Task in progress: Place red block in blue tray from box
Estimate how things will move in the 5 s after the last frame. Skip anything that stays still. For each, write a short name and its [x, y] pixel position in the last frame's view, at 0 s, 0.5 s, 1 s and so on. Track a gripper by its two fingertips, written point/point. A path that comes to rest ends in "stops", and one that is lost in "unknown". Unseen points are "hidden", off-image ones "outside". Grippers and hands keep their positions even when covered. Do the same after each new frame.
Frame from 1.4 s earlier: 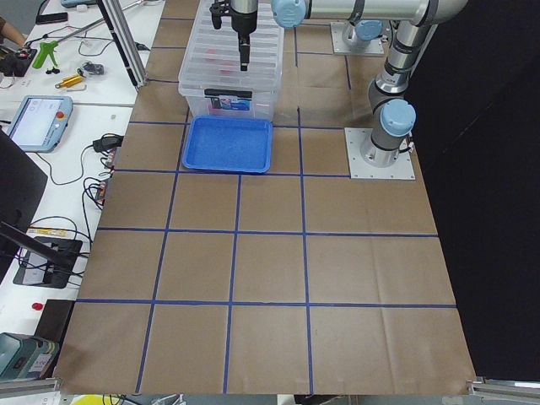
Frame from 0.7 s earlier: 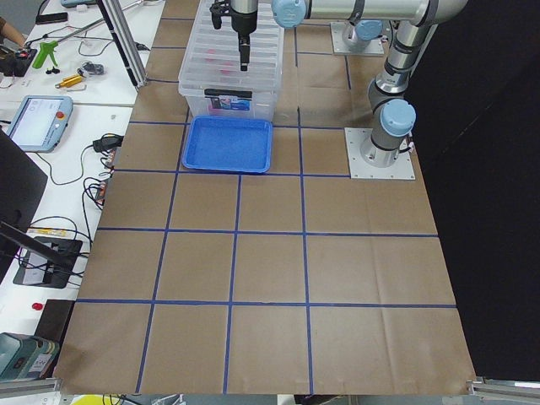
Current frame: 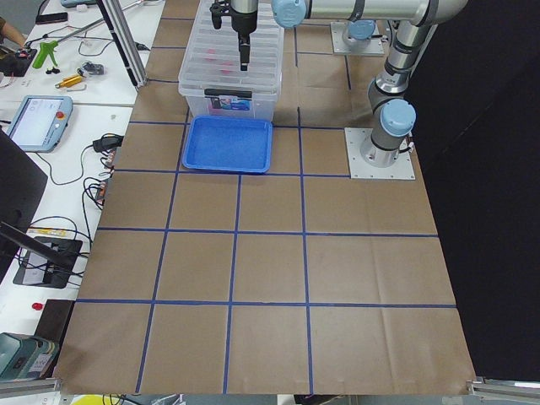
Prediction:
clear plastic box lid: [235, 41] [235, 40] [235, 39] [236, 36] [237, 27] [239, 19] stops
robot's left gripper: [244, 70]/[243, 54] [244, 70]/[243, 54] [244, 71]/[243, 54] [243, 71]/[243, 54] [240, 71]/[247, 55] [240, 71]/[260, 62] [239, 70]/[262, 69] [236, 74]/[258, 75] [231, 88]/[252, 90] [231, 98]/[250, 100] [232, 102]/[247, 105]
robot's right gripper: outside outside [258, 3]/outside outside outside outside outside outside outside outside outside

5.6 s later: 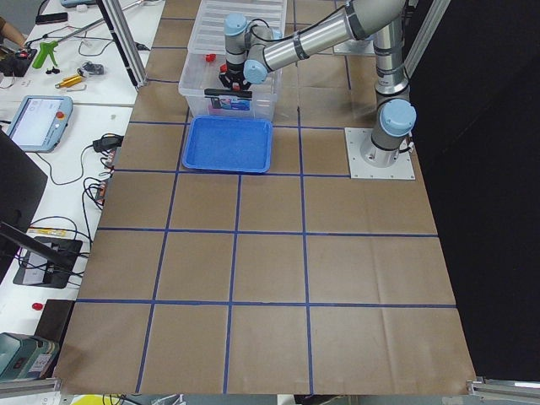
clear plastic box lid: [240, 16] [240, 16] [240, 16] [240, 16] [240, 16] [239, 18] [238, 24] [236, 30] [235, 36] [235, 40] [235, 40]
red block: [236, 88] [238, 79] [239, 95] [240, 124] [238, 137] [237, 147] stops
robot's left gripper: [234, 94]/[242, 95] [237, 75]/[245, 76] [234, 96]/[243, 97] [236, 126]/[245, 127] [233, 144]/[241, 144] [230, 145]/[244, 146] [225, 123]/[247, 123] [235, 90]/[259, 87] [245, 77]/[267, 67] [245, 72]/[257, 57] [250, 65]/[251, 48]
robot's right gripper: outside outside outside outside outside outside outside outside [260, 1]/outside outside outside

